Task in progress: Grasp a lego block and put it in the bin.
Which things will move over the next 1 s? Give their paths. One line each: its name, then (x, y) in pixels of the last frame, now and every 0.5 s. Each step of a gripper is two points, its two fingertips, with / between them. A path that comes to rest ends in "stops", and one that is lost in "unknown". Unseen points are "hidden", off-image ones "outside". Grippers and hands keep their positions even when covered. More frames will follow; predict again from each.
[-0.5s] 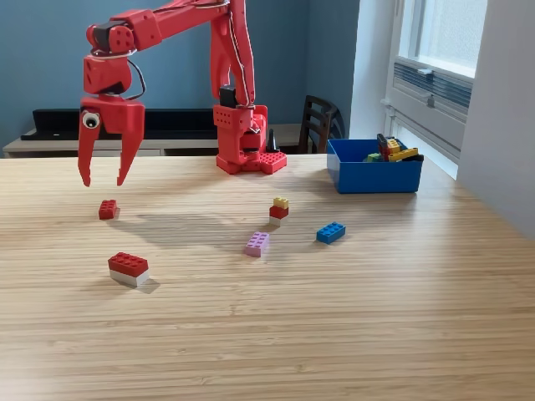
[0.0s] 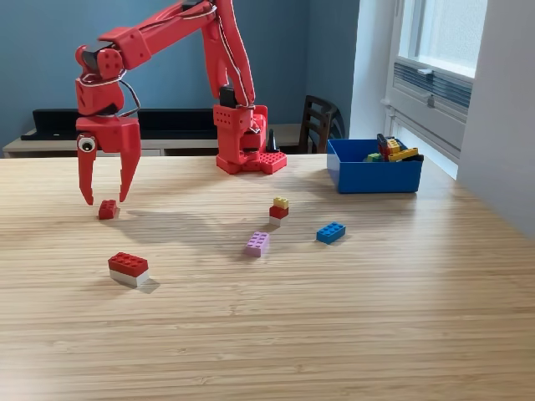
gripper: (117, 206)/(97, 207) (115, 215)/(100, 216) (114, 215)/(106, 216)

